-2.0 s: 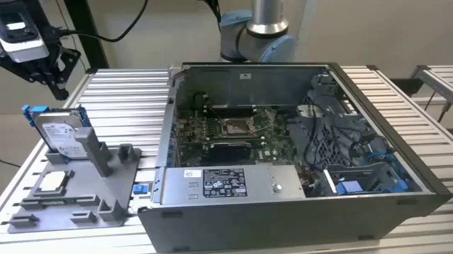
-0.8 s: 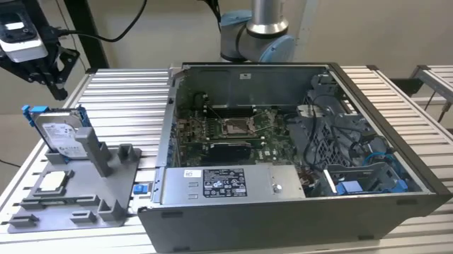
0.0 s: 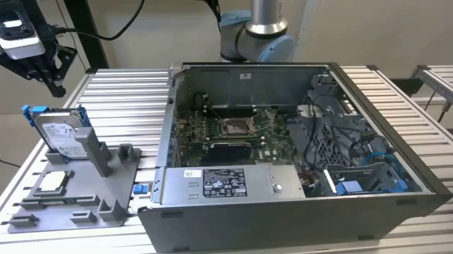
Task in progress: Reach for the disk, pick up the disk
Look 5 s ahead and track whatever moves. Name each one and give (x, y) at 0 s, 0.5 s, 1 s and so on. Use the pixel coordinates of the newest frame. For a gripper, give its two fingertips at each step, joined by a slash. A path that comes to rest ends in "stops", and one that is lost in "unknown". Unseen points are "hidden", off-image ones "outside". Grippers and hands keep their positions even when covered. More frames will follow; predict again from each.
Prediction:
gripper: (59, 99)/(59, 99) (52, 98)/(52, 98) (40, 99)/(40, 99) (29, 99)/(29, 99) (26, 100)/(26, 100) stops

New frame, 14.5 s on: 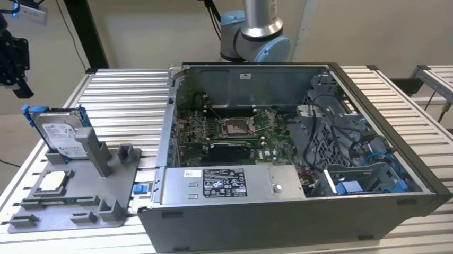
gripper: (26, 102)/(26, 102) (26, 102)/(26, 102) (34, 85)/(9, 110) (34, 84)/(8, 110) (34, 84)/(8, 110) (35, 86)/(10, 112) (36, 86)/(11, 113) (37, 87)/(11, 114) (37, 88)/(12, 115) (38, 89)/(13, 116) (39, 91)/(15, 118)

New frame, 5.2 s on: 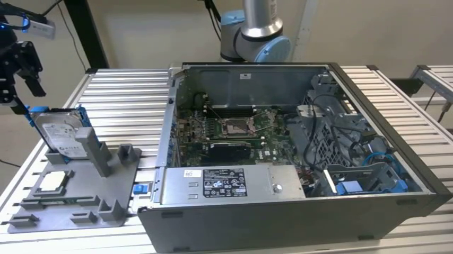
gripper: (40, 92)/(16, 119) (42, 96)/(19, 123) (46, 99)/(23, 126) (49, 101)/(28, 128) (52, 104)/(31, 131) (54, 107)/(34, 134) (56, 109)/(36, 137) stops

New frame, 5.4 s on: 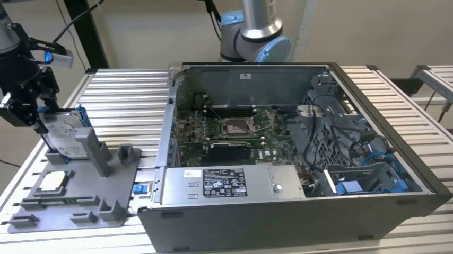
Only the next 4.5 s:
gripper: (57, 112)/(38, 139) (58, 112)/(39, 140) (61, 114)/(43, 141) (62, 115)/(44, 142) (62, 115)/(44, 143) stops

